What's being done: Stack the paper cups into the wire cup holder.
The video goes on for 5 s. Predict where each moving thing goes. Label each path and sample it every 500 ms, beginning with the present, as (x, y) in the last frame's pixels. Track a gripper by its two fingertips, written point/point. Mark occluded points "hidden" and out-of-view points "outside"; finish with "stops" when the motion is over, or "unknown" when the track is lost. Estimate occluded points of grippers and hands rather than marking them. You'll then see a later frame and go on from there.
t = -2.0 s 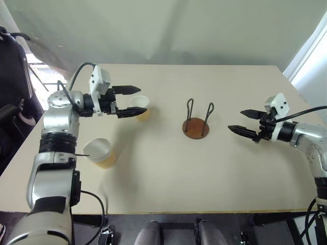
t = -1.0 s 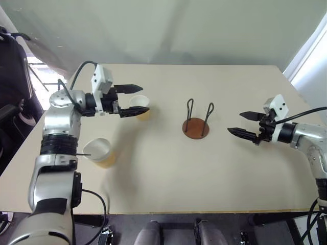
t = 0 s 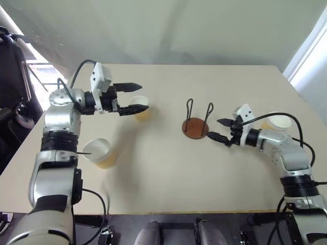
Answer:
wire cup holder with wooden base: (197, 122) (197, 122) (197, 122) (195, 123) (192, 127) (188, 128) (187, 128) (188, 131) stops
left gripper: (143, 87)/(149, 107) (141, 89)/(147, 109) (141, 89)/(148, 108) (142, 88)/(148, 107) (141, 89)/(148, 108) (141, 90)/(147, 109) (141, 88)/(147, 107) (141, 88)/(147, 107) (141, 87)/(148, 106) (137, 89)/(143, 108) (127, 90)/(131, 111)
right gripper: (217, 120)/(205, 133) (211, 116)/(199, 130) (203, 116)/(193, 127) (197, 120)/(194, 124) (194, 124)/(192, 127) (190, 124)/(189, 127) (189, 124)/(188, 127) (191, 127)/(190, 132) (195, 125)/(193, 139) (214, 113)/(211, 128) (218, 109)/(215, 124)

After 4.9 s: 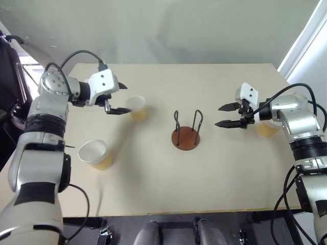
tan and white paper cup: (139, 108) (139, 108) (139, 108) (139, 108) (139, 108) (138, 108) (135, 99) (151, 90) (175, 82) (189, 91) (189, 100)
left gripper: (128, 88)/(132, 110) (126, 95)/(128, 116) (128, 97)/(129, 116) (130, 98)/(131, 116) (133, 105)/(133, 123) (135, 108)/(134, 124) (136, 101)/(134, 109) (151, 92)/(149, 100) (175, 85)/(171, 94) (188, 93)/(184, 102) (188, 101)/(184, 110)
right gripper: (218, 109)/(215, 124) (218, 109)/(215, 124) (216, 102)/(213, 118) (214, 97)/(211, 115) (214, 98)/(211, 115) (213, 96)/(210, 114) (216, 98)/(214, 116) (227, 103)/(225, 120) (237, 109)/(237, 126) (239, 102)/(238, 120) (239, 100)/(239, 118)

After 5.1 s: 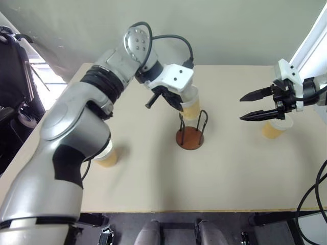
tan and white paper cup: (189, 102) (193, 117) (193, 128) (193, 128) (193, 128) (193, 128) (192, 128) (190, 128) stops
tan and white paper cup: (277, 126) (277, 126) (277, 126) (277, 126) (277, 126) (275, 124) (261, 112) (233, 95) (208, 90) (196, 100) (193, 108)
left gripper: (187, 103)/(183, 111) (188, 111)/(182, 117) (202, 96)/(190, 119) (207, 88)/(199, 113) (207, 88)/(198, 113) (200, 85)/(194, 110) (183, 88)/(180, 110) (169, 93)/(169, 113) (162, 99)/(162, 119) (162, 102)/(161, 122) (160, 102)/(160, 122)
right gripper: (239, 101)/(239, 118) (239, 101)/(239, 119) (254, 102)/(252, 120) (276, 108)/(273, 125) (281, 117)/(280, 131) (279, 121)/(281, 128) (267, 112)/(268, 120) (242, 98)/(242, 105) (218, 94)/(218, 101) (208, 103)/(207, 110) (203, 110)/(203, 116)

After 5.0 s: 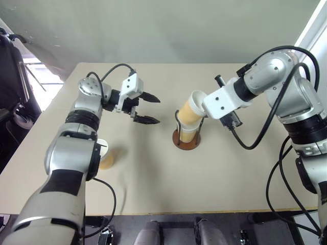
tan and white paper cup: (193, 108) (192, 109) (192, 110) (193, 110) (192, 116) (191, 124) (193, 124) (187, 124) stops
tan and white paper cup: (99, 154) (99, 154) (99, 154) (99, 154) (99, 154) (99, 154) (99, 154) (92, 157) stops
left gripper: (160, 102)/(160, 122) (162, 104)/(161, 124) (165, 106)/(162, 127) (167, 106)/(163, 128) (164, 108)/(161, 129) (163, 109)/(159, 131) (163, 73)/(162, 99) (115, 105)/(101, 129) (106, 140)/(87, 165) (102, 142)/(82, 166) (99, 147)/(79, 170)
right gripper: (203, 110)/(203, 116) (203, 111)/(203, 117) (202, 112)/(202, 118) (203, 112)/(203, 118) (203, 111)/(203, 118) (202, 111)/(203, 119) (203, 80)/(203, 89) (229, 78)/(229, 87) (223, 98)/(225, 107) (223, 103)/(224, 112) (222, 104)/(224, 113)

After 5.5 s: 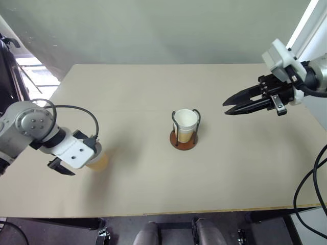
tan and white paper cup: (187, 128) (187, 128) (187, 128) (187, 128) (188, 128) (192, 128) stops
tan and white paper cup: (187, 124) (187, 124) (187, 124) (187, 124) (188, 124) (192, 124) stops
tan and white paper cup: (91, 156) (110, 136) (126, 109) (143, 95) (167, 86) (187, 78) (192, 90) (194, 98) (190, 103) (193, 112) (195, 120)
left gripper: (97, 153)/(76, 175) (110, 140)/(106, 146) (128, 112)/(125, 120) (144, 99)/(142, 107) (166, 89)/(165, 98) (181, 81)/(183, 92) (188, 93)/(188, 103) (191, 101)/(190, 110) (187, 104)/(184, 113) (197, 104)/(192, 117) (199, 82)/(196, 100)
right gripper: (222, 105)/(224, 113) (221, 101)/(222, 109) (223, 97)/(224, 105) (227, 94)/(228, 102) (231, 95)/(232, 103) (237, 97)/(238, 104) (240, 98)/(241, 106) (242, 100)/(243, 107) (243, 99)/(244, 107) (242, 100)/(243, 107) (243, 97)/(243, 104)

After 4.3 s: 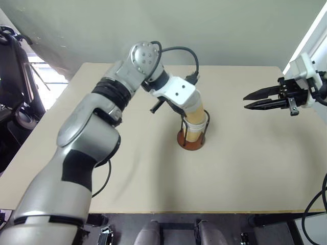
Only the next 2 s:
tan and white paper cup: (192, 107) (195, 120) stops
left gripper: (189, 108)/(186, 117) (209, 97)/(200, 117) (184, 58)/(190, 73) (148, 68)/(160, 76) (139, 85)/(153, 91)
right gripper: (243, 99)/(244, 107) (242, 101)/(242, 109) (246, 91)/(244, 97) (247, 89)/(244, 93) (253, 98)/(248, 100)

